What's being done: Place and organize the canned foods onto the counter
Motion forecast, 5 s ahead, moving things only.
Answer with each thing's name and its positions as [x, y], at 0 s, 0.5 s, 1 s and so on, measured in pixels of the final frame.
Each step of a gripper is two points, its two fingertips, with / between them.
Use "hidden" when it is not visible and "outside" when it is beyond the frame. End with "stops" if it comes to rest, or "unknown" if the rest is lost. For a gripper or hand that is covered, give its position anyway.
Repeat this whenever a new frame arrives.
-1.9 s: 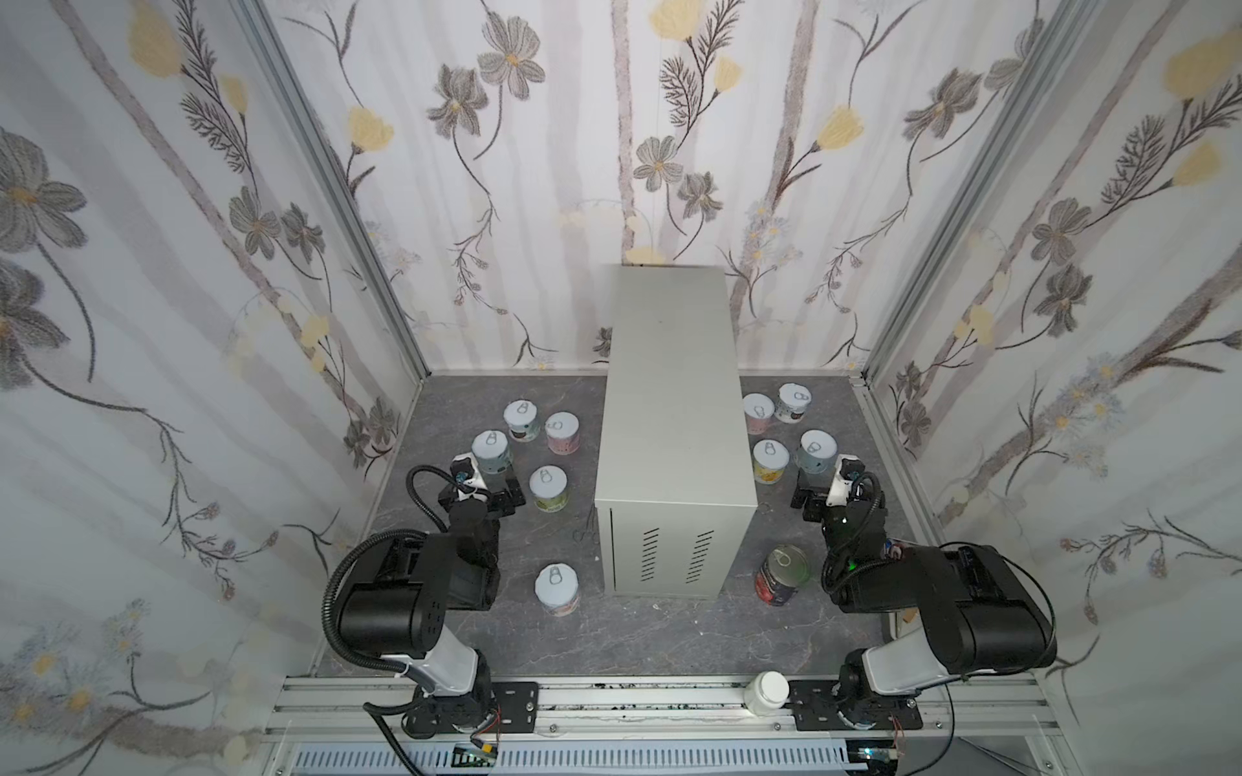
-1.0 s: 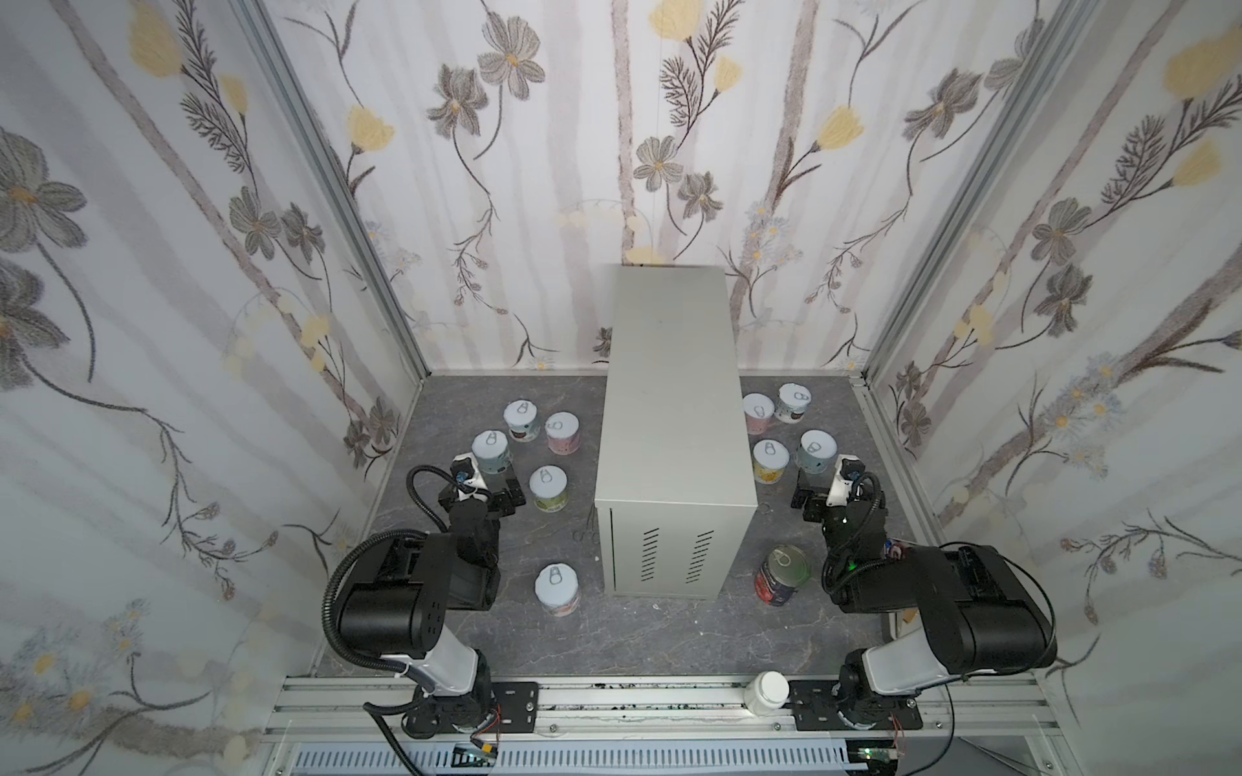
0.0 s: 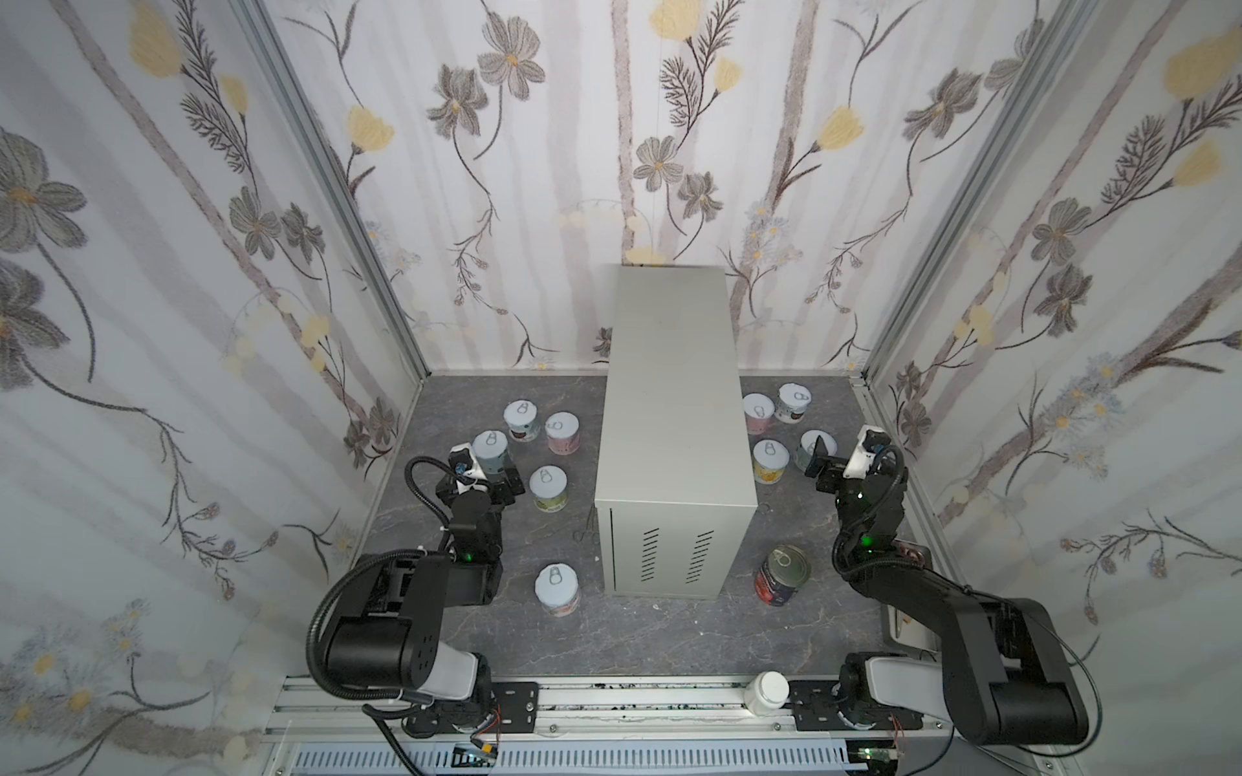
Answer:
dark blue tomato can: [782, 574] [782, 574] [782, 574] [782, 574] [782, 574] [782, 574] [782, 574] [781, 570] [794, 524] [821, 388] [777, 287]
robot's left gripper: [453, 468]/[502, 454] [433, 405]/[488, 386] [470, 424]/[525, 414] [502, 457]/[554, 454] [507, 477]/[558, 473] [514, 517]/[562, 504] [521, 534]/[565, 515] [520, 559]/[560, 531] [517, 578]/[560, 550] stops
robot's right gripper: [818, 438]/[869, 447] [816, 399]/[865, 414] [781, 472]/[825, 491] [765, 550]/[812, 569] [758, 573]/[806, 590] [758, 566]/[803, 582] [756, 563]/[798, 576] [764, 560]/[798, 571] [779, 514]/[815, 523] [808, 381]/[856, 384] [758, 282]/[802, 278]

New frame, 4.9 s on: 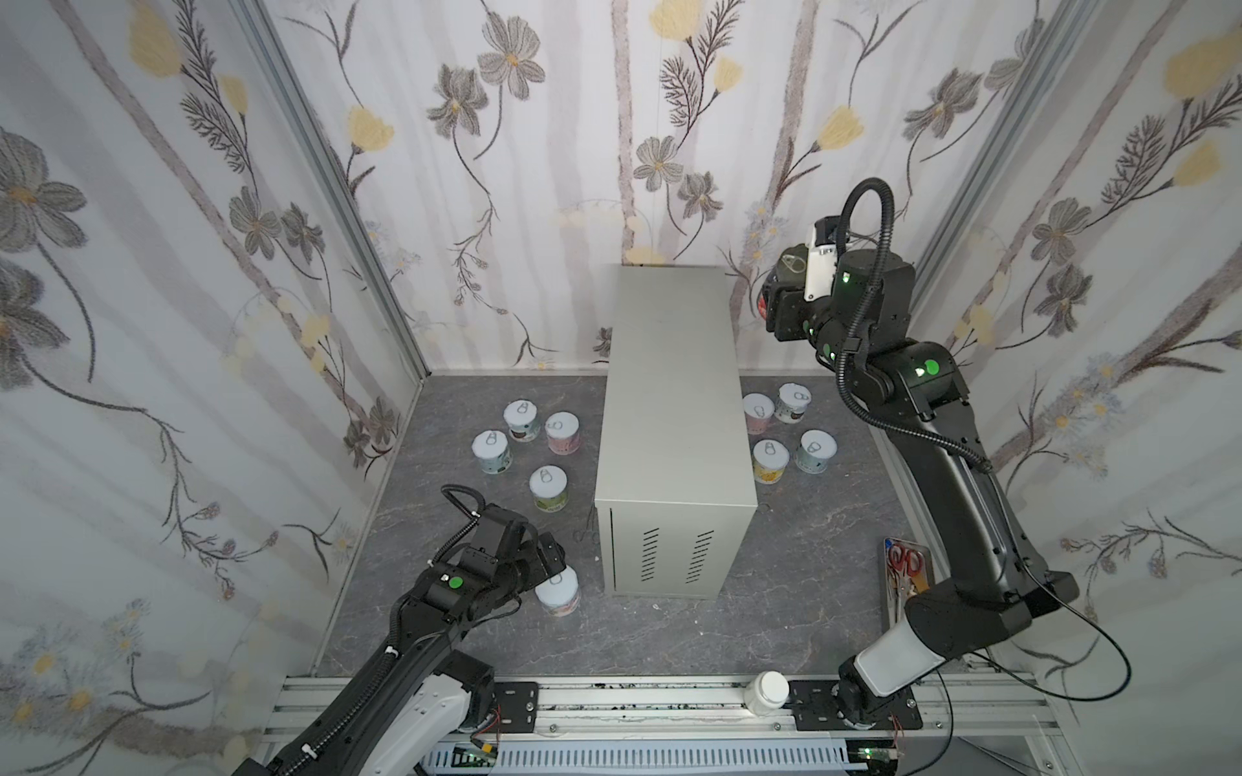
dark blue tomato can: [784, 285] [732, 300] [716, 303] [710, 304] [708, 305] [707, 303] [704, 299] [702, 290] [701, 281] stops
robot's right gripper: [768, 287]/[812, 283] [709, 306]/[745, 299] [699, 302]/[734, 296] [685, 310]/[727, 299] [693, 341]/[733, 327] [695, 335]/[733, 322] [684, 325]/[717, 314] [685, 310]/[719, 301] [689, 302]/[723, 294] stops

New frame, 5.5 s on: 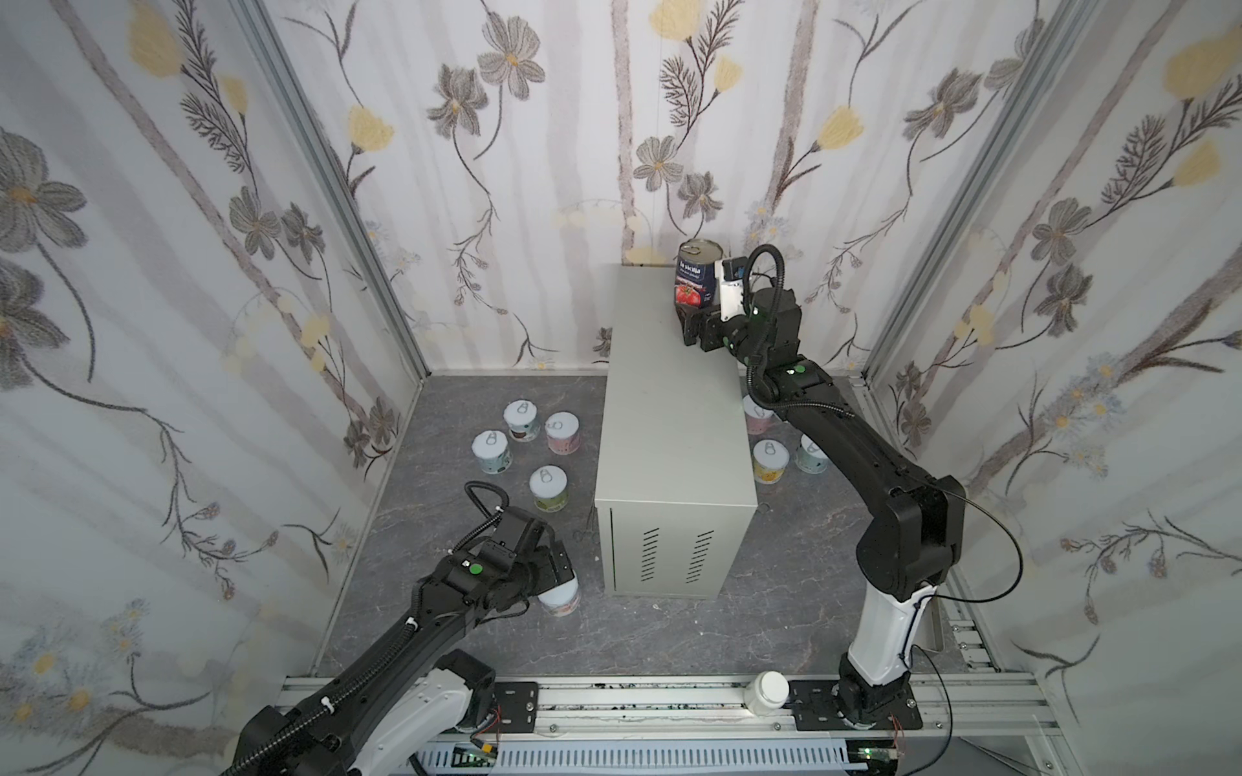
white and pink can: [557, 590] [557, 590] [557, 590] [557, 590] hidden hidden hidden hidden hidden [615, 334] [635, 339]
robot's left gripper: [523, 588]/[570, 566] [527, 590]/[575, 569] [531, 594]/[580, 575] [535, 599]/[581, 585] [535, 595]/[569, 583] [524, 556]/[560, 541] [500, 455]/[539, 442] [508, 385]/[551, 381] [558, 316]/[600, 320] [600, 329]/[638, 340] [632, 330]/[668, 343]
robot's right gripper: [678, 306]/[723, 293] [687, 322]/[734, 307] [713, 336]/[762, 323] [726, 336]/[776, 324] [737, 336]/[786, 327] [749, 328]/[794, 321] [747, 321]/[789, 312] [751, 314]/[793, 302] [748, 329]/[791, 314] [742, 334]/[787, 317] [738, 340]/[785, 322]

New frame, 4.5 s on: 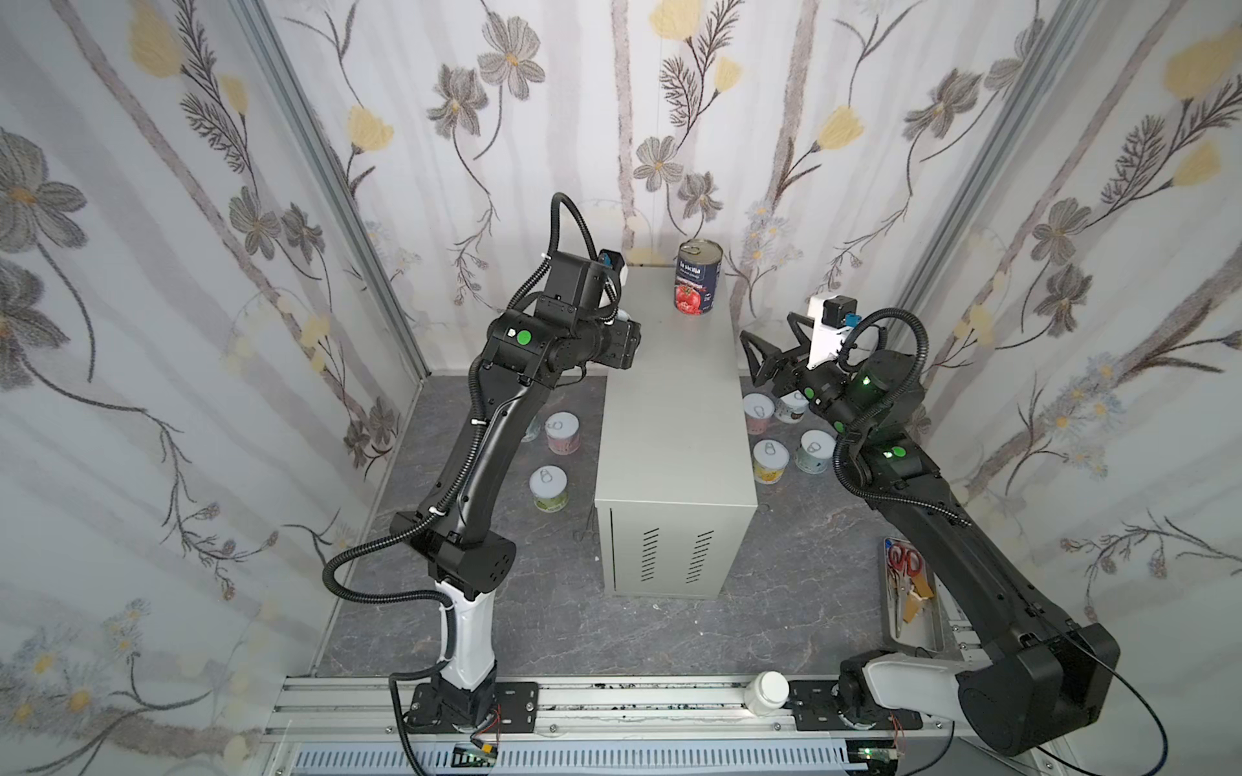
white and pink can: [615, 334] [635, 339] [650, 343] [649, 342] [646, 340] [644, 339] [644, 339] [648, 335] [654, 323] [656, 308] [656, 298]
robot's left gripper: [600, 329]/[638, 340] [632, 330]/[668, 343] [630, 337]/[673, 353] [618, 327]/[671, 348] [599, 353]/[653, 378] [590, 371]/[630, 385] [605, 355]/[640, 369] [622, 340]/[652, 354] [632, 324]/[657, 335] [629, 312]/[654, 321] [623, 303]/[649, 310]
robot's right gripper: [742, 334]/[787, 317] [738, 340]/[785, 322] [736, 343]/[783, 324] [732, 353]/[780, 331] [719, 375]/[761, 346] [699, 361]/[739, 336] [695, 332]/[736, 310] [688, 314]/[727, 295] [690, 305]/[729, 288] stops

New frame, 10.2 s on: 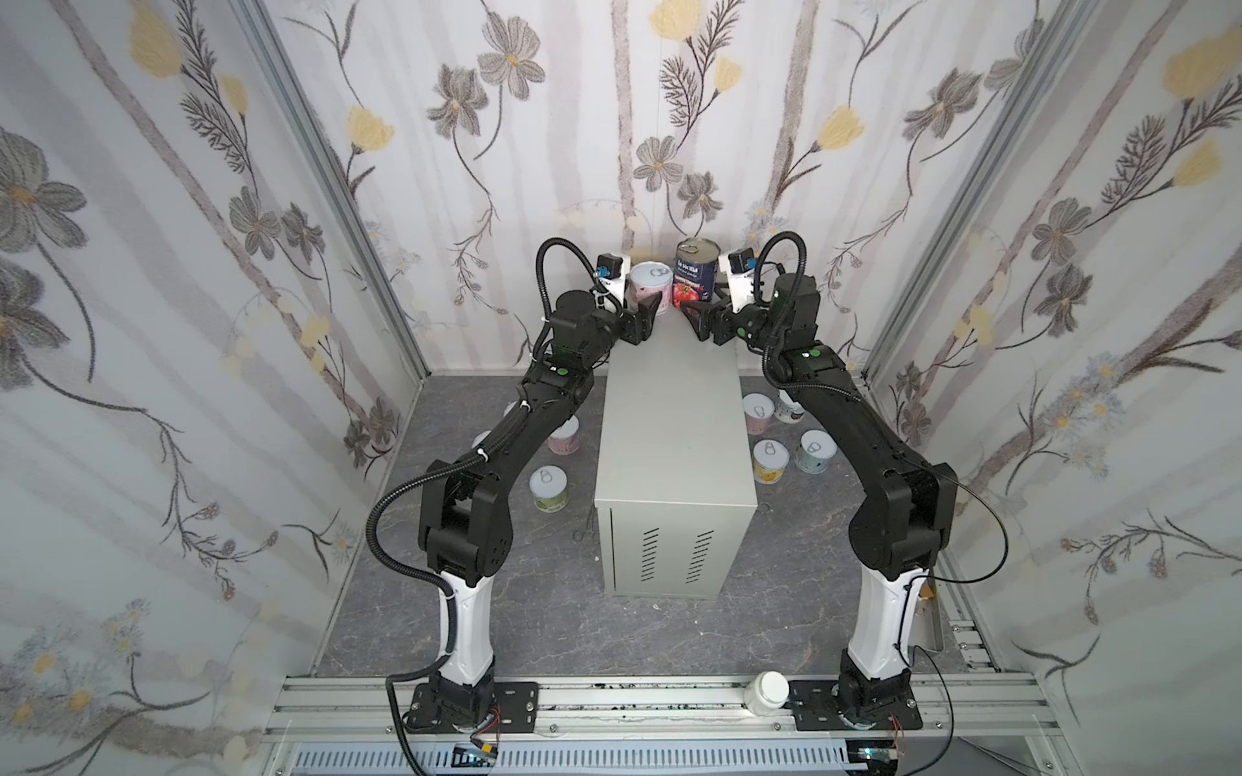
robot's left gripper: [629, 285]/[660, 296] [629, 285]/[661, 296] [631, 285]/[662, 297] [632, 284]/[663, 296] [629, 286]/[664, 299] [596, 288]/[644, 303] [541, 309]/[597, 320] [515, 351]/[571, 360] [515, 367]/[569, 376] [501, 379]/[557, 385] [498, 388]/[553, 392]
robot's right gripper: [681, 303]/[713, 286] [683, 303]/[714, 286] [684, 303]/[715, 286] [684, 303]/[715, 286] [684, 303]/[718, 285] [703, 307]/[745, 286] [761, 372]/[811, 371] [771, 442]/[816, 460] [771, 456]/[812, 480] [753, 445]/[794, 464] [750, 445]/[791, 461]

